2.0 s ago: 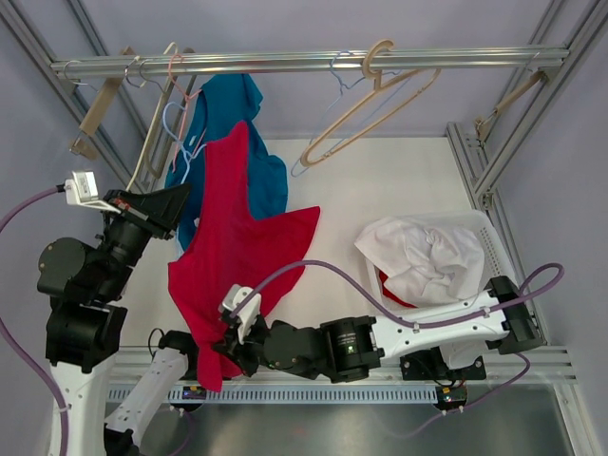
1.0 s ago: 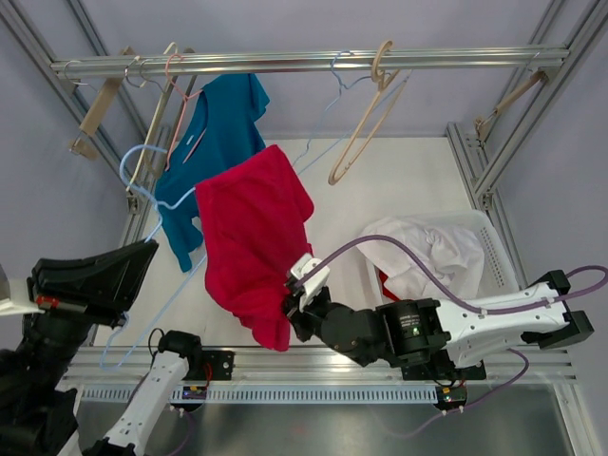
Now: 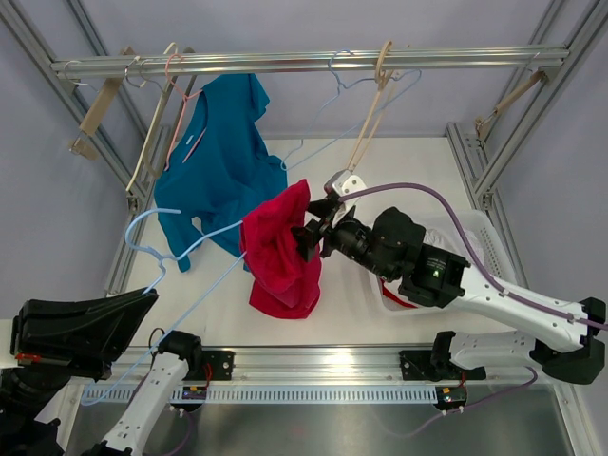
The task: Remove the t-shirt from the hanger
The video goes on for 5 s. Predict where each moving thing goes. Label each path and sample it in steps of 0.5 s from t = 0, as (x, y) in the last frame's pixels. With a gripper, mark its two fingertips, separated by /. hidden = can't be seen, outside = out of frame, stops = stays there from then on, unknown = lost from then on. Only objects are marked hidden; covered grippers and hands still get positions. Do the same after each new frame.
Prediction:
red t-shirt: (282, 252) (285, 249) (362, 228) (436, 193) (432, 227) (425, 256) (424, 261) stops
light blue wire hanger: (176, 276) (174, 274) (182, 234) (182, 234) (185, 231) (189, 214) (194, 190) (208, 165) (241, 130) (259, 123) (270, 122)
robot's left gripper: (152, 290)/(152, 290) (149, 284)/(149, 284) (155, 247)/(155, 247) (156, 245)/(156, 245) (160, 242)/(160, 242) (167, 219)/(167, 219) (184, 180)/(184, 180) (203, 150)/(203, 150) (237, 113)/(237, 113) (252, 108)/(252, 108) (257, 118)/(260, 118)
robot's right gripper: (283, 227)/(305, 205) (295, 224)/(295, 224) (394, 162)/(394, 162) (497, 108)/(497, 108) (462, 178)/(462, 178) (442, 259)/(443, 259) (442, 244)/(465, 262) (453, 252)/(476, 262) (414, 252)/(440, 254) (401, 252)/(426, 253) (393, 251)/(418, 251)

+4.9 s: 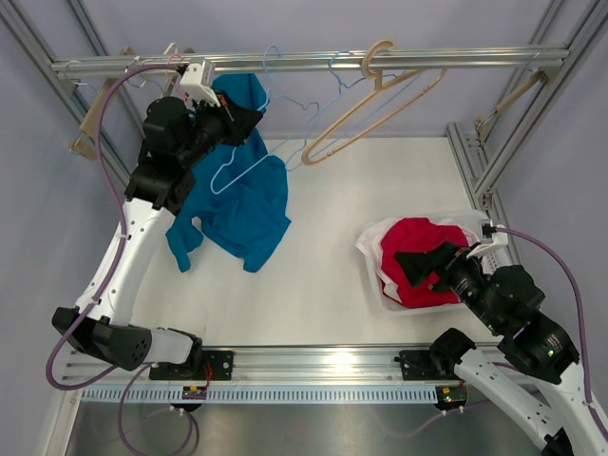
teal t-shirt: (225, 177) (225, 177) (225, 177) (225, 177) (227, 180) (228, 193) (225, 201) (224, 216) (224, 236) (225, 251) (242, 242)
light blue wire hanger: (266, 123) (281, 119) (276, 114) (271, 116) (285, 105) (278, 107) (282, 109) (283, 110) (284, 110) (284, 110) (288, 116)
pink wire hanger: (197, 110) (197, 110) (197, 110) (197, 110) (196, 112) (191, 115) (192, 123) (191, 143) (189, 169) (187, 186) (186, 207)
robot's left gripper: (260, 114)/(260, 114) (229, 122)/(246, 123) (169, 134)/(187, 131) (168, 136)/(185, 133) (183, 133)/(184, 133) (189, 130)/(189, 130) (189, 130)/(189, 130) (184, 169)/(184, 169) (182, 191)/(182, 191) (180, 190)/(180, 190) (174, 202)/(174, 202)
robot's right gripper: (396, 252)/(421, 253) (390, 249)/(413, 248) (383, 255)/(404, 251) (378, 260)/(399, 254) (375, 260)/(395, 253) (369, 260)/(386, 252) (347, 257)/(362, 247) (245, 303)/(266, 275) (185, 320)/(201, 294) (194, 358)/(194, 358) (242, 338)/(242, 338)

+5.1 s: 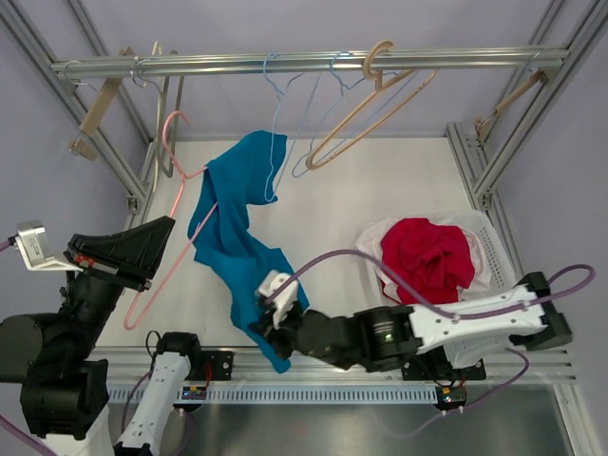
teal t-shirt: (247, 239) (256, 246) (260, 253) (266, 264) (264, 269) (259, 269) (288, 257) (389, 211) (435, 224) (422, 250) (423, 249)
pink wire hanger: (186, 211) (175, 246) (167, 266) (164, 272) (152, 255) (157, 253) (165, 253) (173, 253) (177, 250) (191, 238) (208, 204)
robot's left gripper: (171, 215)/(171, 215) (151, 270)/(151, 270) (147, 285)/(147, 285) (140, 300)/(140, 300) (126, 280)/(126, 280) (138, 269)/(138, 269) (148, 266)/(148, 266) (161, 265)/(161, 265) (164, 265)/(164, 265) (177, 249)/(177, 249) (203, 201)/(203, 201)
robot's right gripper: (253, 323)/(253, 323) (291, 267)/(291, 267) (263, 215)/(279, 203) (242, 201)/(242, 201) (249, 225)/(253, 220) (253, 285)/(277, 265) (283, 281)/(283, 281) (410, 187)/(410, 187) (463, 190)/(463, 190) (420, 262)/(420, 262) (442, 233)/(465, 251)

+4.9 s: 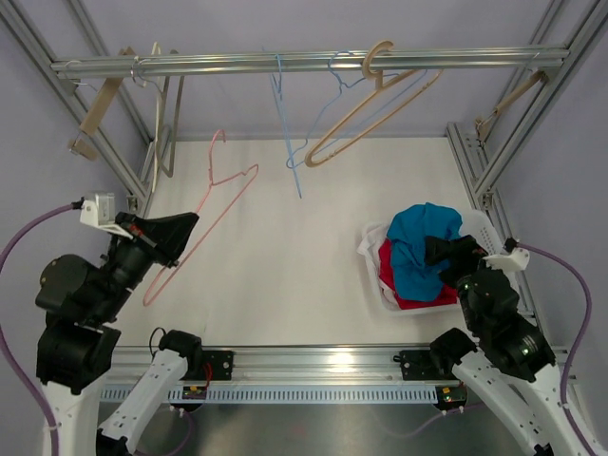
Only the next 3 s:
pink wire hanger: (205, 217) (215, 167) (215, 130) (210, 124) (212, 126) (228, 109) (217, 125)
robot's left gripper: (196, 213)/(196, 213) (204, 158)/(204, 158) (213, 123)/(213, 123) (201, 122)/(201, 122) (197, 138)/(206, 134) (170, 179)/(202, 172) (185, 249)/(214, 256)
robot's right gripper: (429, 237)/(451, 255) (445, 231)/(469, 243) (423, 238)/(448, 245) (416, 242)/(442, 247) (412, 243)/(438, 247) (435, 233)/(461, 234) (471, 244)/(496, 243)

